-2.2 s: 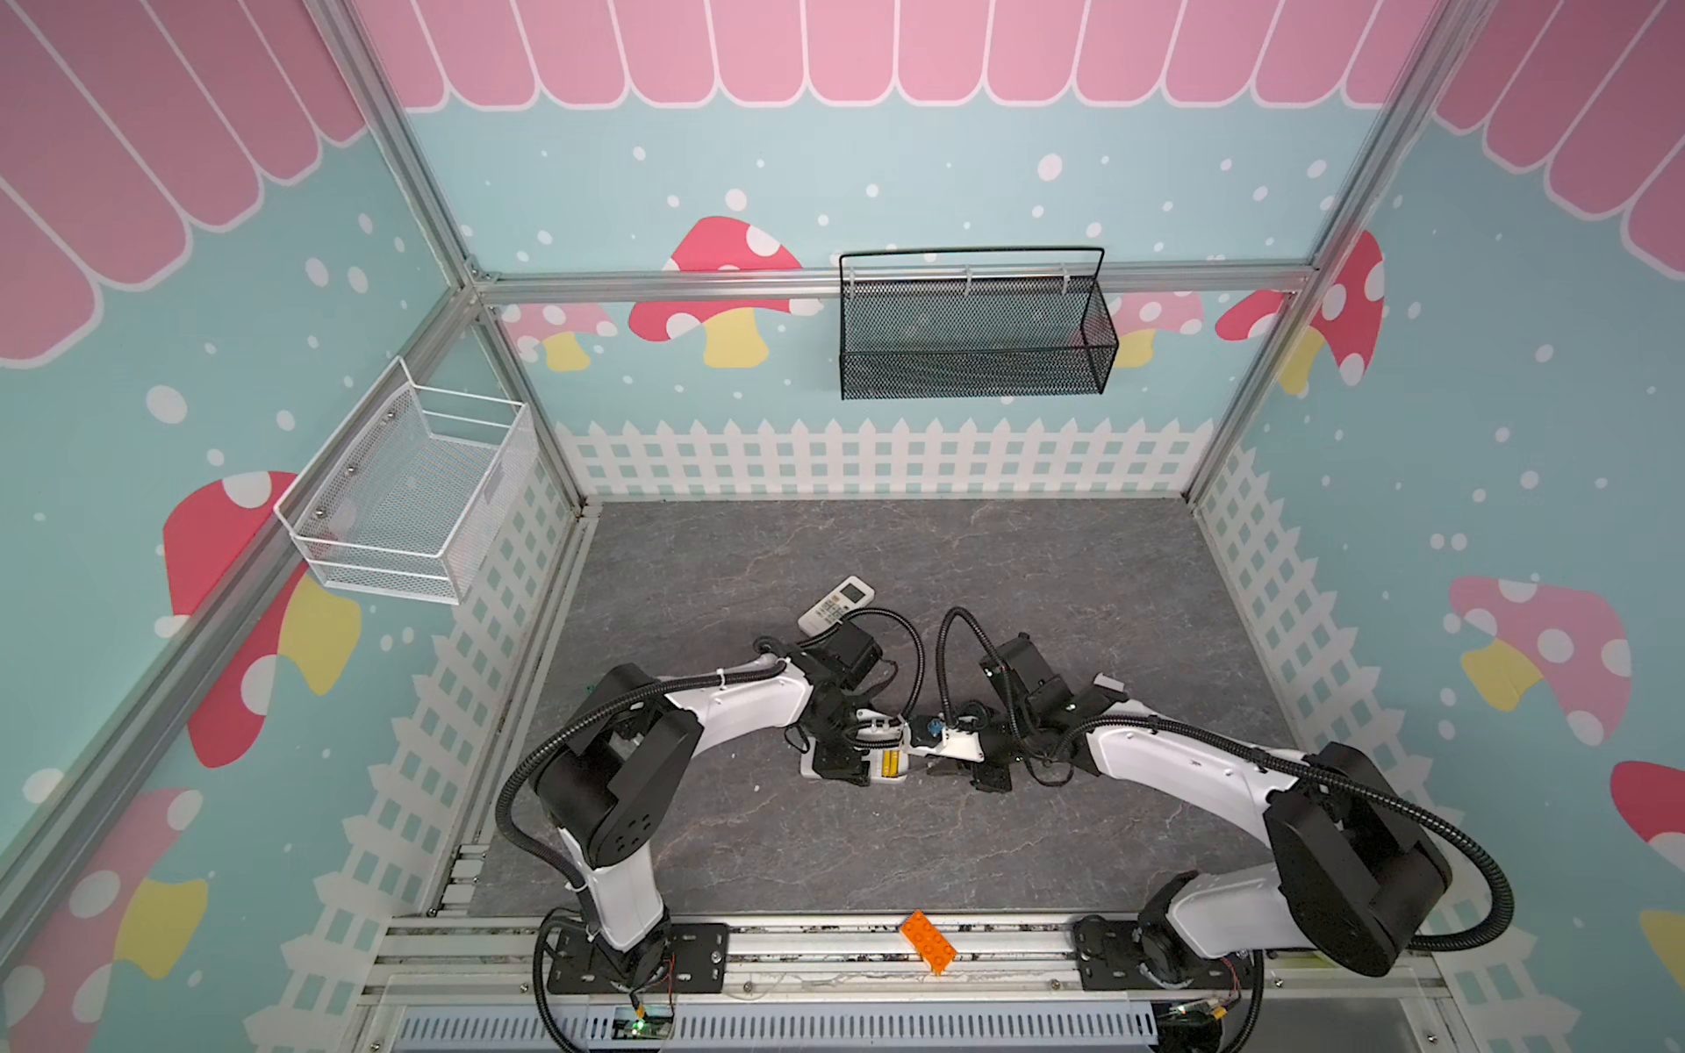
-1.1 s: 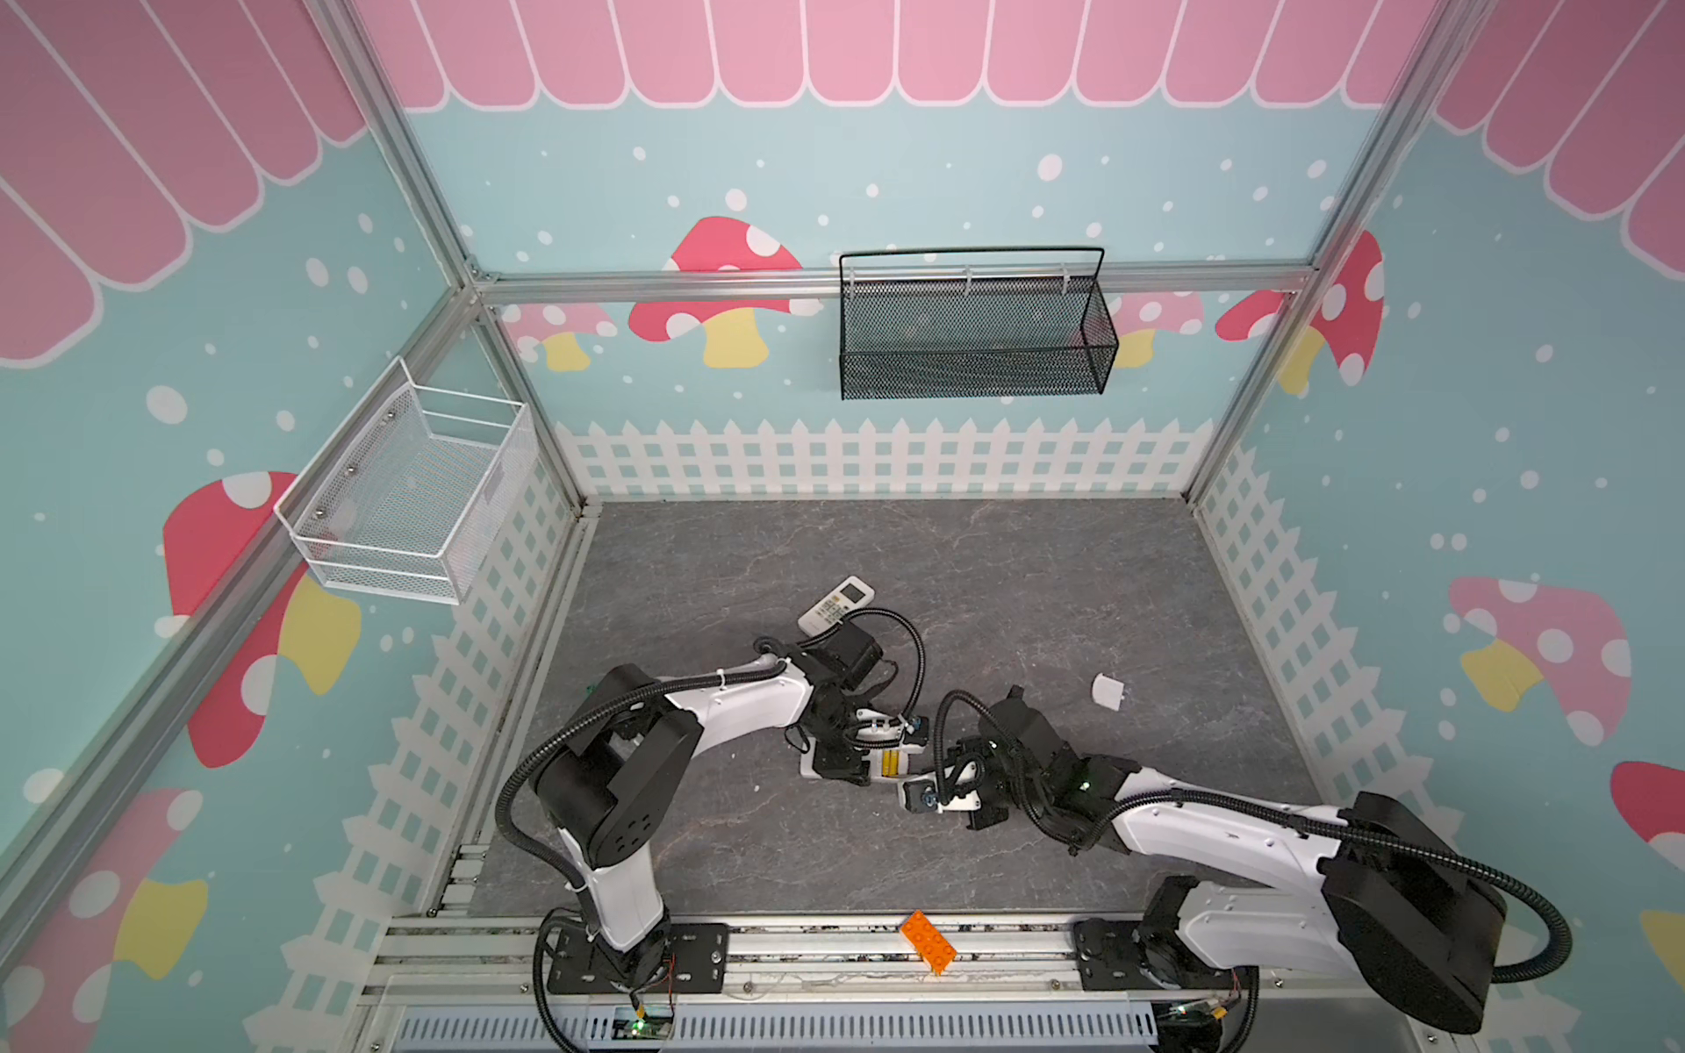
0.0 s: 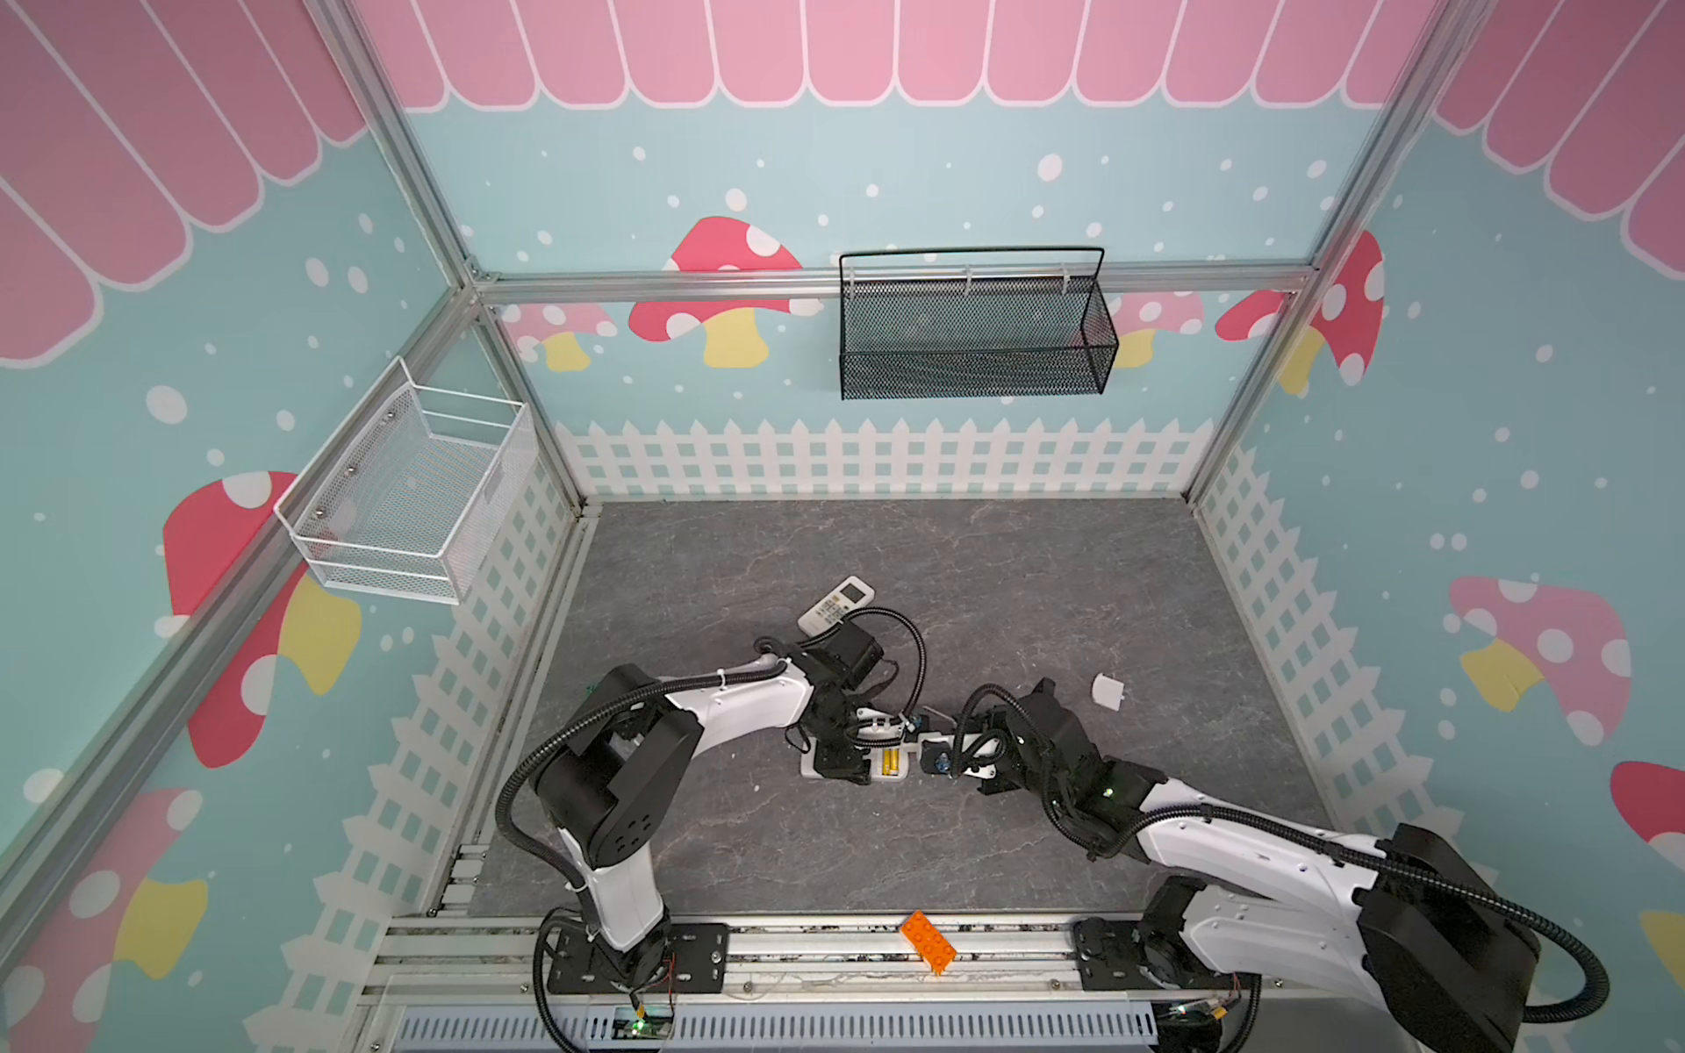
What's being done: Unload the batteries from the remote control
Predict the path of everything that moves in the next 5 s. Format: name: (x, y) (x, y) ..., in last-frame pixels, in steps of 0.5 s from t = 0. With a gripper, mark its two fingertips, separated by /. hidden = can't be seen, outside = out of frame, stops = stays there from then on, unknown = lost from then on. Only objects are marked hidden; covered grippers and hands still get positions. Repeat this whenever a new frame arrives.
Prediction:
white remote control with open battery compartment: (856, 763) (862, 752) (868, 727) (847, 706) (837, 682) hidden hidden hidden hidden hidden hidden
yellow battery: (895, 763) (902, 749) (909, 720) (895, 719) hidden hidden hidden hidden hidden hidden hidden
yellow battery: (887, 763) (894, 749) (901, 720) (887, 719) hidden hidden hidden hidden hidden hidden hidden
thin dark screwdriver: (948, 753) (979, 717) (1000, 683) (985, 692) (975, 703) (972, 703) (969, 703) (978, 690) stops
robot's left gripper: (868, 746)/(865, 780) (869, 743)/(869, 776) (880, 711)/(885, 743) (854, 691)/(856, 724) (841, 647)/(838, 681) (847, 647)/(840, 679) (858, 646)/(850, 678) (867, 638)/(862, 671) (879, 640)/(878, 674) stops
robot's right gripper: (954, 729)/(956, 717) (974, 720)/(979, 709) (990, 681)/(999, 674) (972, 693)/(980, 689) (956, 703)/(962, 701) (941, 695)/(947, 694) (948, 693)/(953, 692) (956, 677)/(961, 677) (950, 646)/(954, 644) (945, 656)/(949, 655) (946, 659)/(950, 657)

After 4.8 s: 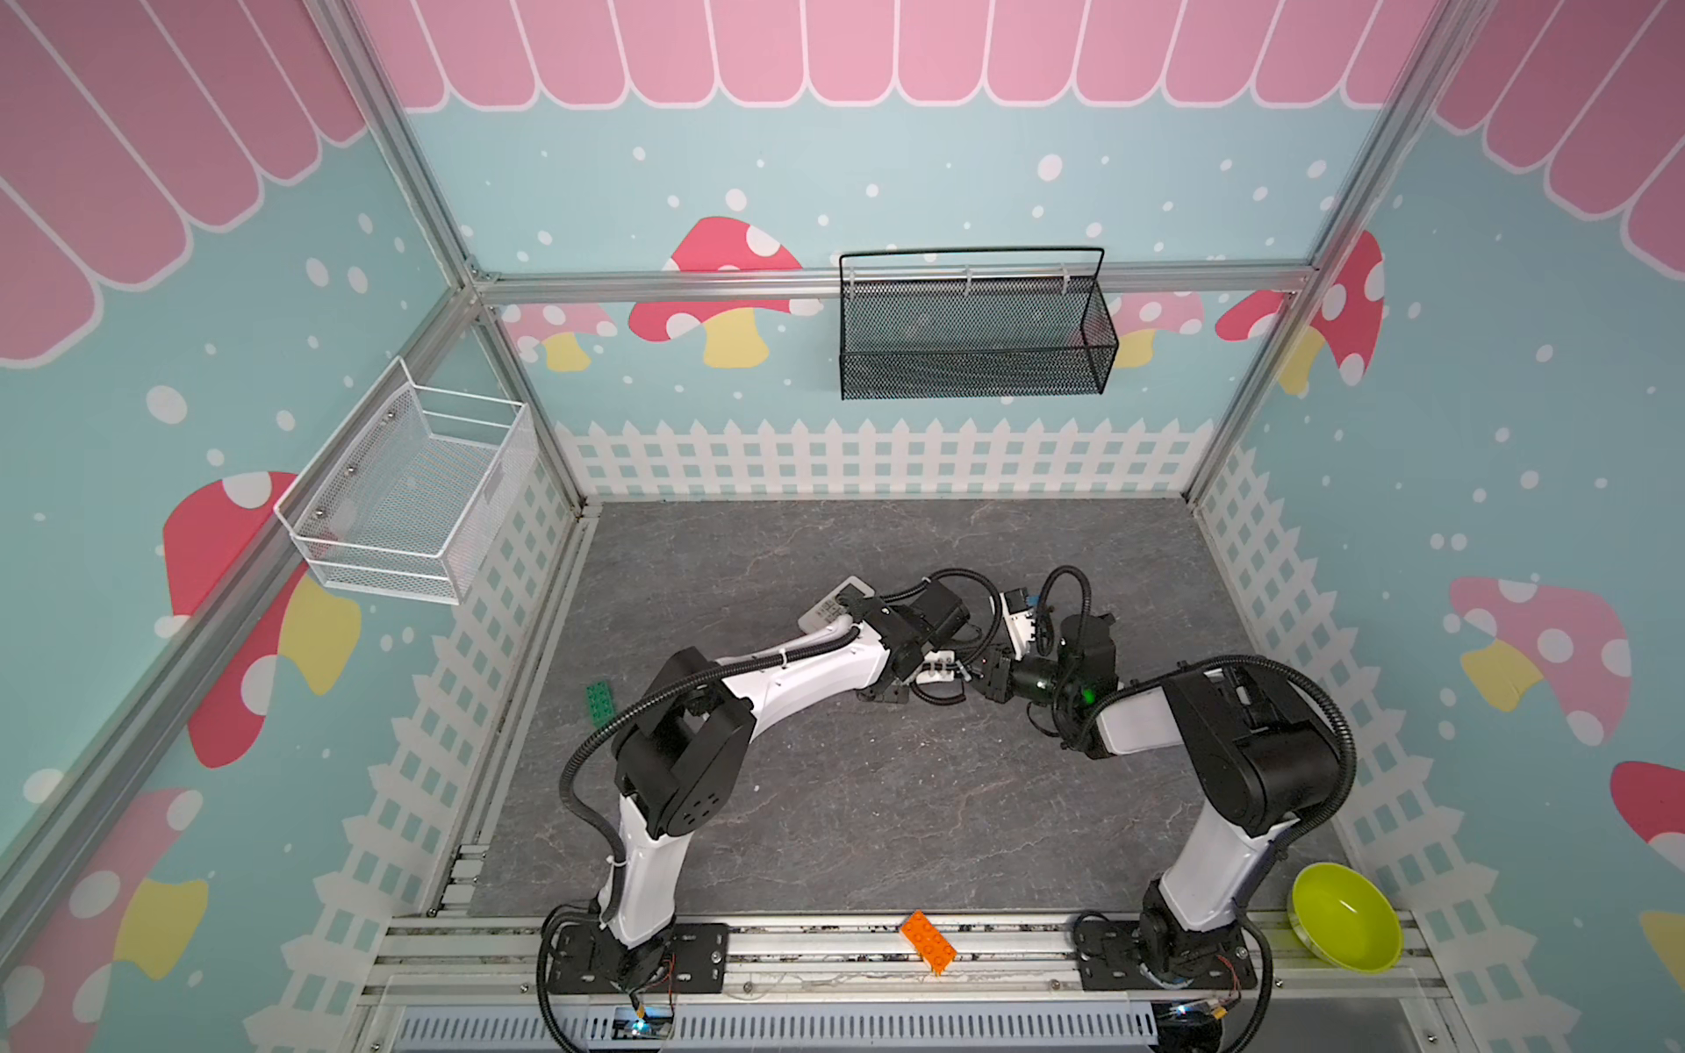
white remote control with open battery compartment: hidden hidden hidden hidden (866, 716) (871, 706) (878, 692) (885, 679) (882, 677) (875, 678) (864, 679)
yellow battery: hidden hidden hidden hidden (908, 716) (905, 709) (900, 701) (895, 692) (893, 698) (896, 690) (900, 679)
thin dark screwdriver: (977, 677) (980, 677) (980, 675) (982, 678) (988, 696) (989, 687) (988, 670) (987, 653) (951, 654) (929, 647) (952, 643)
robot's left gripper: (877, 646)/(876, 680) (876, 649)/(874, 683) (875, 649)/(874, 683) (876, 656)/(876, 690) (875, 687)/(879, 735) (849, 692)/(856, 743) (850, 699)/(850, 724) (875, 637)/(874, 664) (841, 615)/(875, 657) (835, 625)/(832, 688) (845, 649)/(837, 706)
robot's right gripper: (945, 657)/(949, 656) (949, 661)/(953, 660) (947, 661)/(951, 659) (948, 664)/(952, 662) (962, 694)/(966, 693) (966, 698)/(970, 695) (964, 679)/(968, 676) (968, 646)/(973, 645) (945, 664)/(950, 663) (887, 654)/(891, 652) (947, 622)/(952, 620)

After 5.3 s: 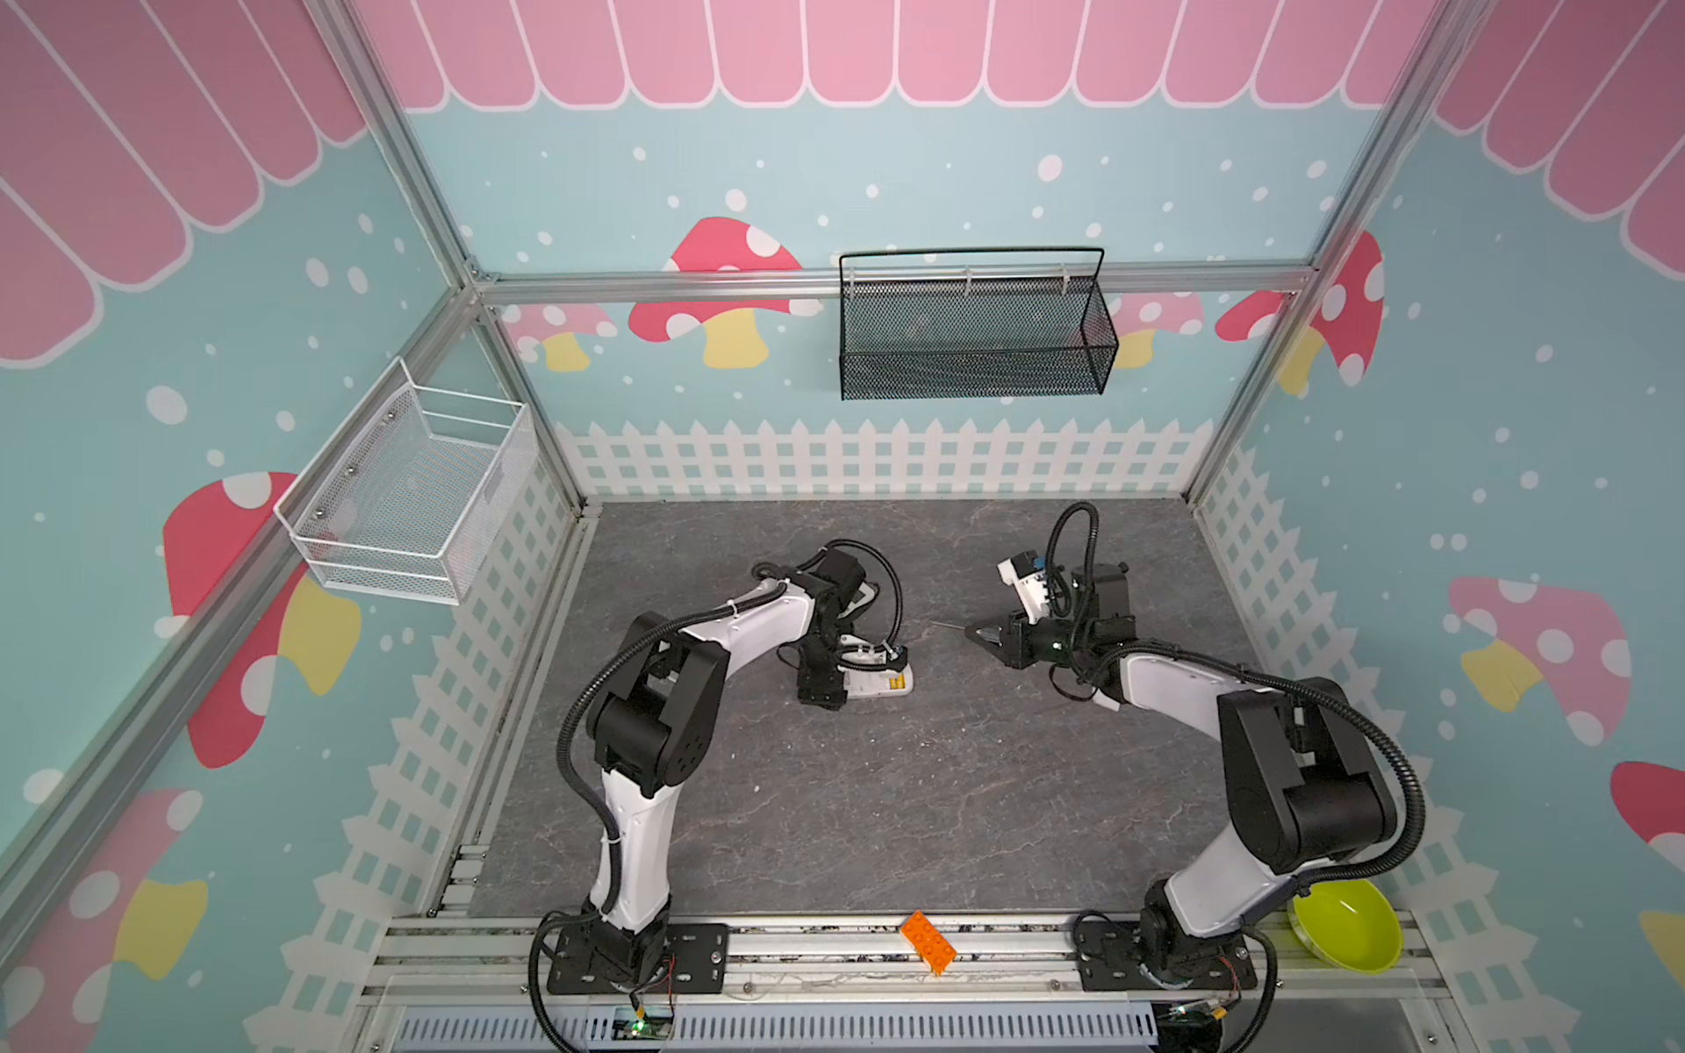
white remote control with open battery compartment: (864, 679) (864, 679) (866, 682) (893, 640) (903, 645) (894, 638) (885, 631) (877, 624) (850, 713) (836, 733) (832, 737)
yellow battery: (900, 679) (900, 679) (900, 684) (927, 640) (935, 658) (925, 690) (915, 721) (906, 753) stops
yellow battery: (893, 679) (893, 679) (895, 684) (919, 640) (927, 655) hidden hidden hidden hidden (868, 727) (864, 727)
thin dark screwdriver: (985, 632) (1003, 627) (1003, 632) (1003, 632) (993, 650) (1002, 655) (1012, 661) (1021, 666) (972, 687) (951, 698) (943, 701)
robot's left gripper: (839, 660)/(834, 706) (838, 667)/(834, 706) (841, 673)/(839, 697) (866, 623)/(864, 651) (880, 625)/(878, 644) (881, 617)/(879, 635) (883, 563)/(880, 586) (859, 609)/(866, 638) (824, 705)/(829, 734) (801, 718)/(808, 768) (837, 683)/(853, 742)
robot's right gripper: (968, 630)/(973, 628) (984, 625)/(990, 623) (986, 631)/(992, 629) (987, 632)/(993, 630) (978, 648)/(984, 646) (967, 636)/(972, 633) (1003, 624)/(1009, 620) (1004, 670)/(1010, 665) (957, 688)/(962, 684) (943, 702)/(947, 698) (932, 706)/(936, 703)

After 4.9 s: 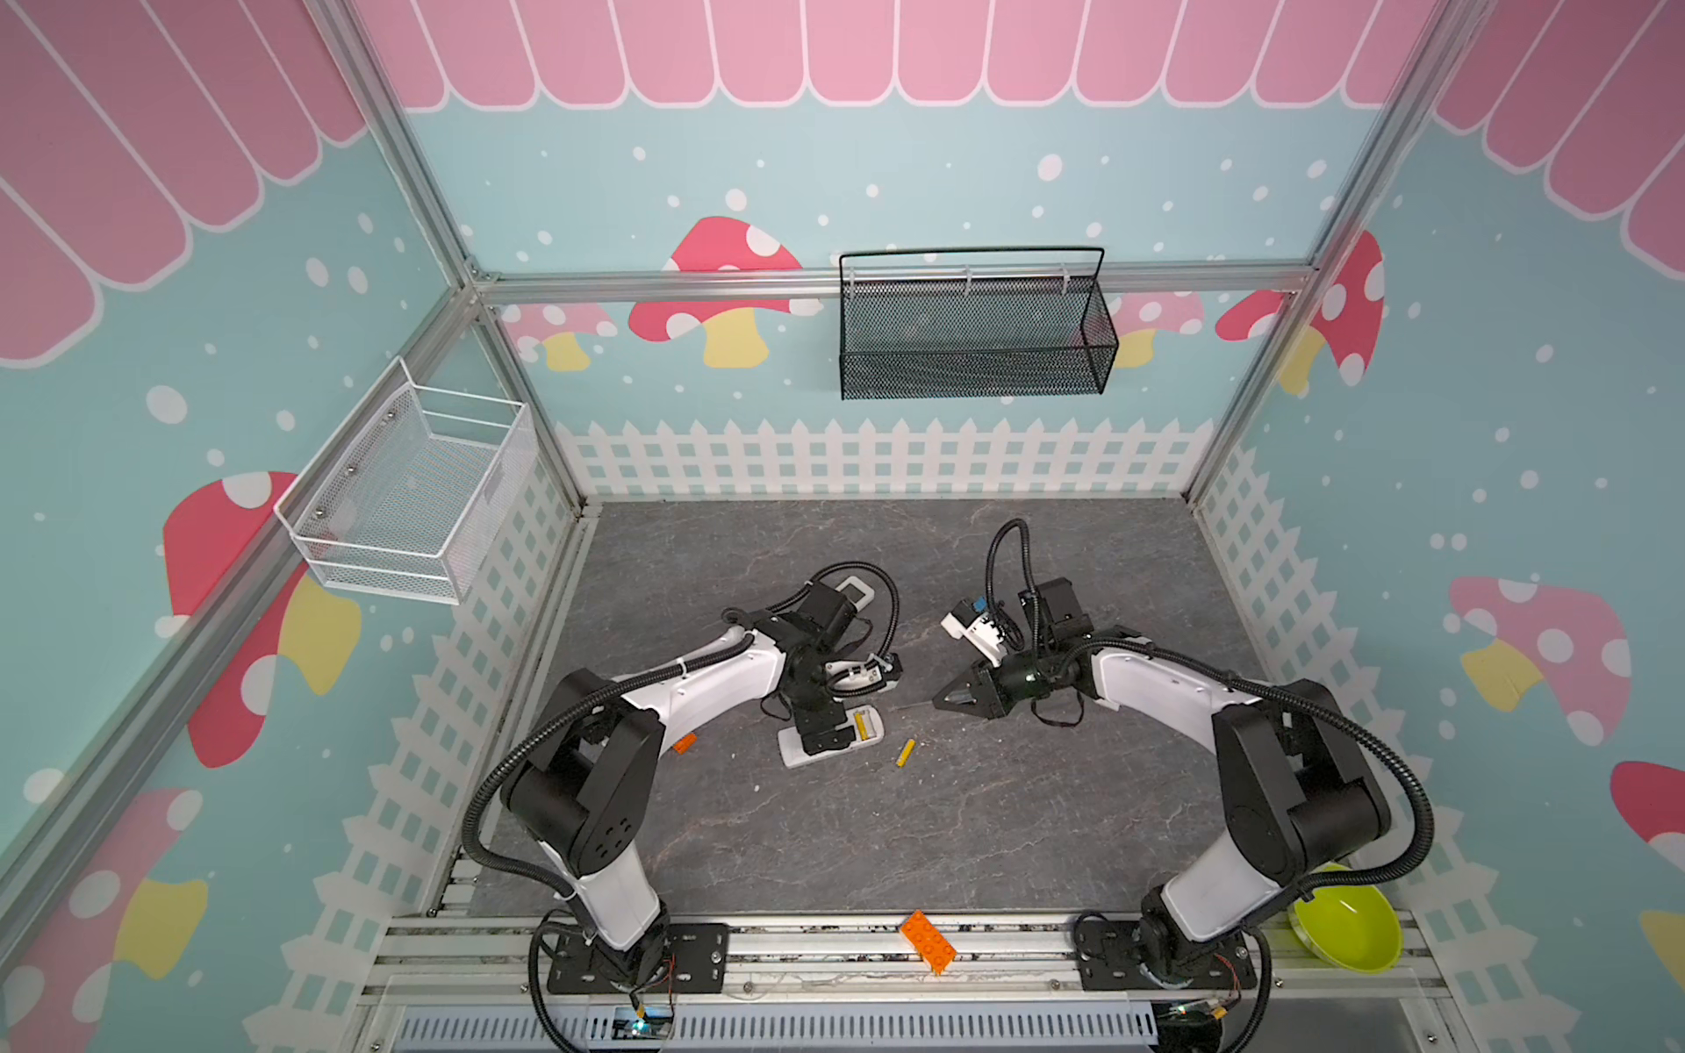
robot's left gripper: (828, 683)/(842, 744) (852, 694)/(869, 750) (852, 700)/(866, 752) (859, 711)/(867, 745) stops
robot's right gripper: (935, 703)/(939, 699) (925, 709)/(928, 706) (910, 709)/(913, 707) (912, 716)/(915, 714) (908, 713)/(911, 711) (908, 716)/(912, 714) (914, 711)/(918, 709) (908, 705)/(913, 703) stops

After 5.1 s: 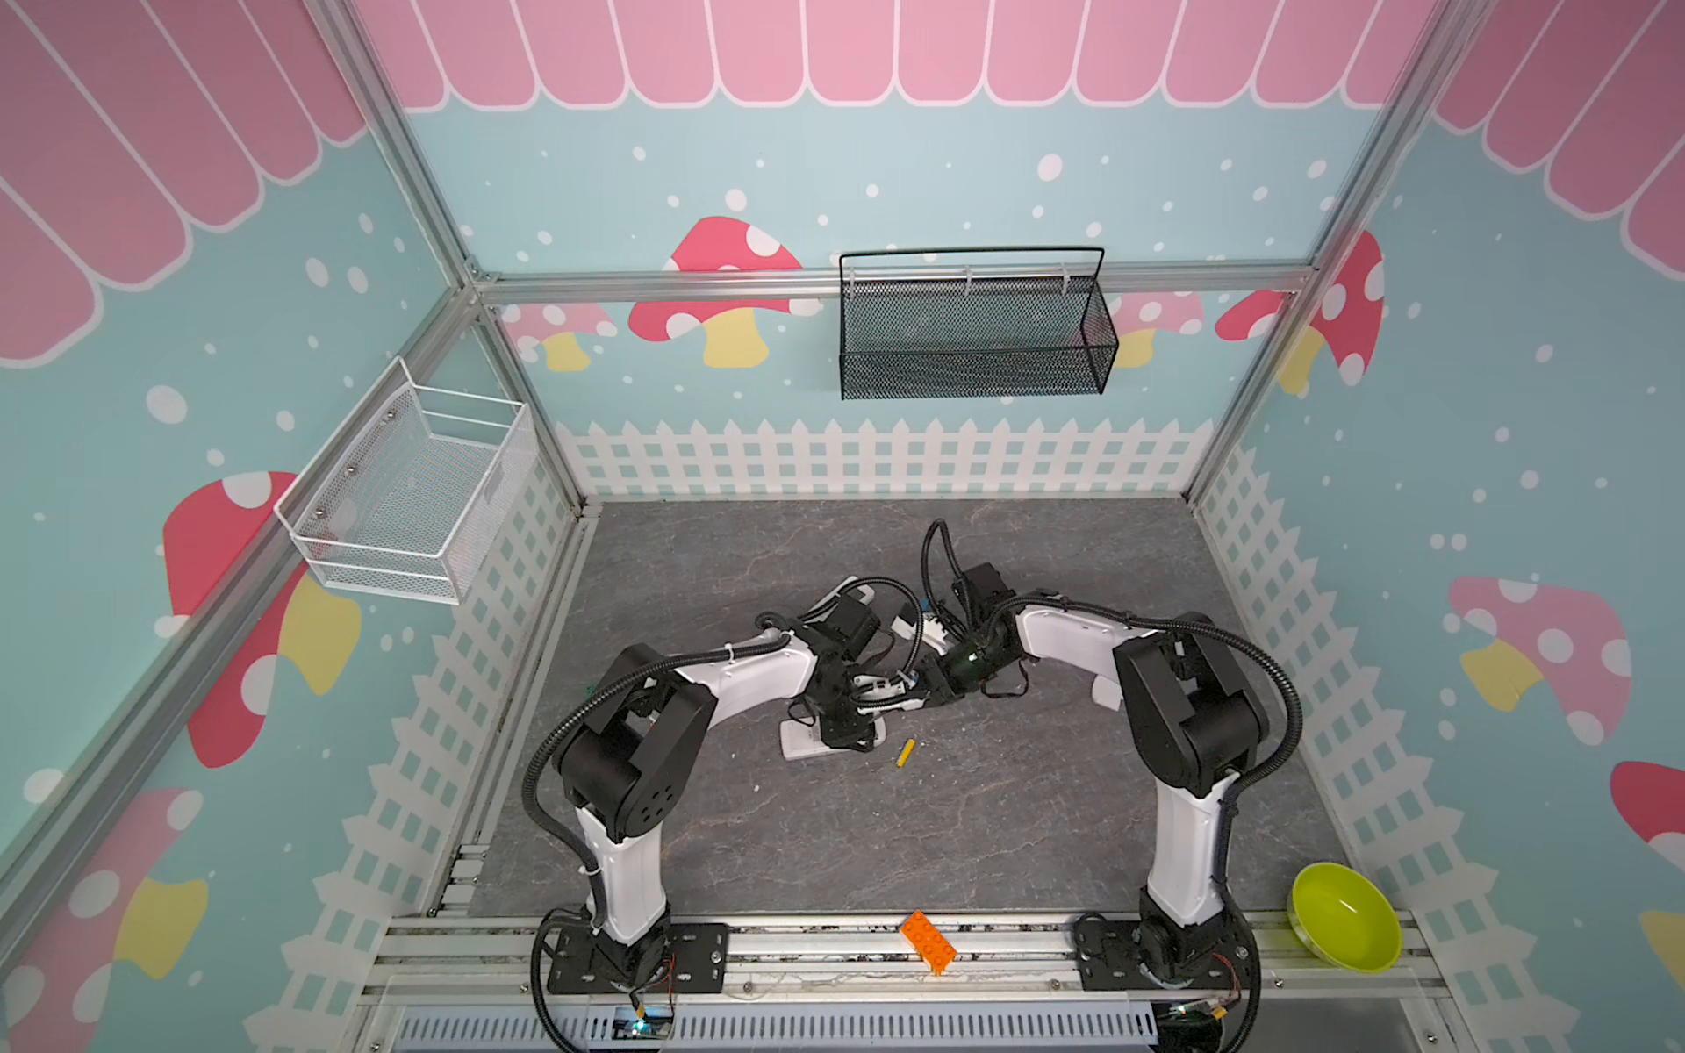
thin dark screwdriver: (916, 698) (919, 703) (923, 709) (924, 711) (924, 711) (925, 709) (958, 683) (1022, 644) (1050, 652) (1060, 660) (1064, 663)
robot's left gripper: (863, 715)/(867, 745) (865, 718)/(868, 748) (865, 704)/(871, 759) (859, 710)/(863, 761) (857, 726)/(860, 757) (862, 736)/(863, 745) (873, 714)/(874, 718) (917, 691)/(918, 693) (934, 706)/(935, 709) stops
robot's right gripper: (898, 707)/(903, 706) (900, 711)/(903, 711) (904, 722)/(907, 721) (904, 722)/(906, 721) (904, 722)/(906, 721) (906, 722)/(908, 721) (937, 675)/(940, 674) (1015, 642)/(1021, 641) (1039, 657)/(1045, 657) (1051, 661)/(1057, 661) (1054, 665)/(1061, 665)

